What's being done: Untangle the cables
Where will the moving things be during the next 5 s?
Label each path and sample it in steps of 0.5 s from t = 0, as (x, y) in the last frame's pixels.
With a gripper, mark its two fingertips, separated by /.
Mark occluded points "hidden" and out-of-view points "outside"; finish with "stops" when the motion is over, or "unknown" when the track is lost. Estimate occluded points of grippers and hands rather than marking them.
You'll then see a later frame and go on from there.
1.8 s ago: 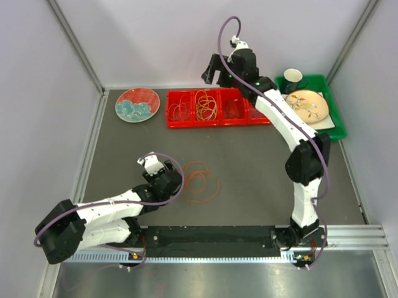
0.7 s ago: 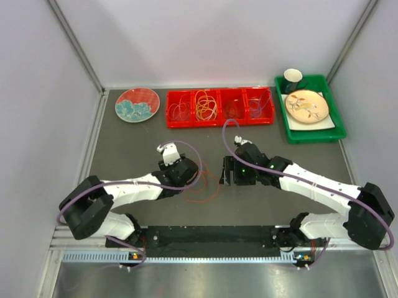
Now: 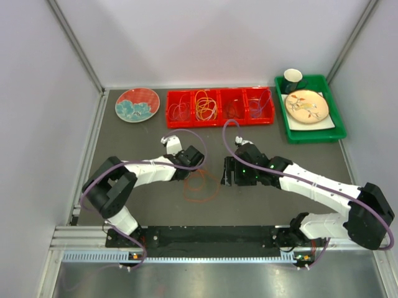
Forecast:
orange cable: (201, 184) (198, 183) (198, 183) (199, 182) (218, 146) (229, 123) (221, 126) (231, 93) (240, 65) (238, 61) (237, 76)
robot's left gripper: (177, 168)/(177, 168) (175, 173)/(175, 173) (175, 172)/(175, 172) (174, 172)/(174, 172) (168, 160)/(168, 160) (173, 174)/(173, 174) stops
robot's right gripper: (222, 182)/(238, 182) (214, 190)/(229, 189) (210, 187)/(223, 185) (220, 180)/(220, 180) (230, 116)/(230, 116) (240, 107)/(240, 107) (234, 96)/(234, 96) (250, 46)/(250, 46) outside outside (251, 10)/(251, 10)

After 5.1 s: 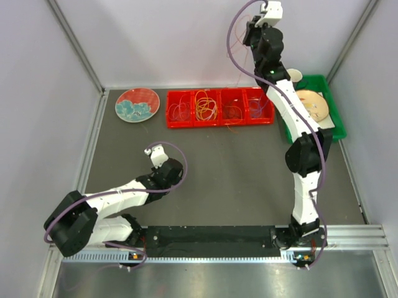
orange cable: (237, 81) (235, 97) (234, 102) (232, 107) (232, 109) stops
robot's right gripper: (248, 23)/(248, 23) (250, 57)/(250, 57) (249, 72)/(249, 72) (242, 85)/(242, 85) (237, 101)/(237, 101) (230, 99)/(244, 98) (234, 95)/(250, 95) (233, 127)/(247, 125) (233, 131)/(247, 128) (230, 130)/(243, 128) (230, 129)/(236, 127)

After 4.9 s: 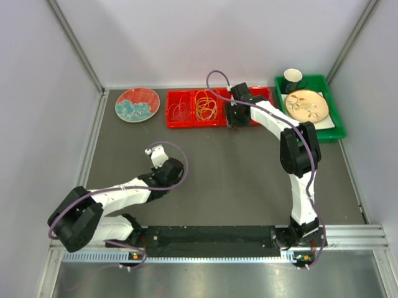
robot's left gripper: (173, 174)/(173, 174) (173, 174)/(173, 174) (173, 174)/(173, 174) (173, 174)/(173, 174) (173, 174)/(173, 174) (167, 167)/(167, 167) (139, 153)/(139, 153) (136, 145)/(136, 145) (141, 146)/(141, 146) stops
robot's right gripper: (229, 128)/(238, 126) (231, 118)/(231, 118) (229, 102)/(229, 102) (224, 99)/(238, 99) (237, 82)/(255, 84) (238, 140)/(253, 140) (234, 158)/(247, 158) (237, 164)/(250, 163) (245, 165)/(261, 165) (287, 142)/(309, 149) (286, 147)/(307, 151)

